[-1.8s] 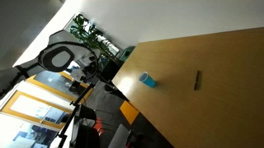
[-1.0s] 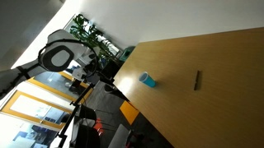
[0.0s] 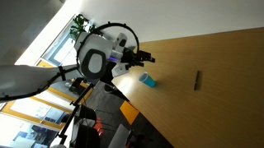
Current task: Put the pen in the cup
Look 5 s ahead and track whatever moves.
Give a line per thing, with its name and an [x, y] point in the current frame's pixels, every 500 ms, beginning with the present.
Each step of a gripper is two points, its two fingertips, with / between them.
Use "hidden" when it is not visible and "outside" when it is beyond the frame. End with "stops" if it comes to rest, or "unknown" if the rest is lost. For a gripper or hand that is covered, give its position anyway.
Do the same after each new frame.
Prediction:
dark pen: [197, 80] [197, 80] [197, 80] [197, 80] [197, 80] [197, 80] [197, 80] [197, 80] [196, 80] [196, 79] [191, 72]
gripper: [154, 60]/[143, 65] [171, 65]/[158, 70] [177, 66]/[163, 71] [184, 70]/[170, 75] [194, 73]/[179, 76] [198, 75]/[183, 79] [200, 77]/[185, 79] [201, 78]/[188, 79] [200, 79]/[192, 80] [198, 79]/[196, 79] [193, 71]/[191, 71]

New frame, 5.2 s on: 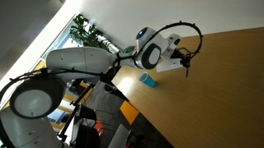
dark pen: [188, 67] [178, 56] [169, 55] [165, 56] [157, 56] [146, 56] [137, 56] [134, 61] [132, 66] [131, 69] [134, 70]
gripper: [189, 65]/[187, 66] [179, 55]/[177, 56] [169, 53]/[168, 54] [165, 55]/[164, 56] [158, 54]/[157, 55] [146, 53]/[146, 55] [137, 56]/[136, 57] [130, 61]/[129, 62] [128, 66]/[128, 67] [132, 70]/[132, 71] [135, 70]/[134, 71]

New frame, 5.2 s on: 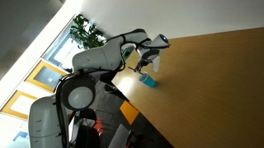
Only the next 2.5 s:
dark pen: [136, 71] [137, 72] [138, 75] [143, 80] [146, 81] [146, 81]
gripper: [135, 70]/[135, 71] [136, 72]/[136, 73] [136, 73]/[136, 74] [138, 71]/[136, 76] [136, 65]/[133, 73] [132, 55]/[128, 64]

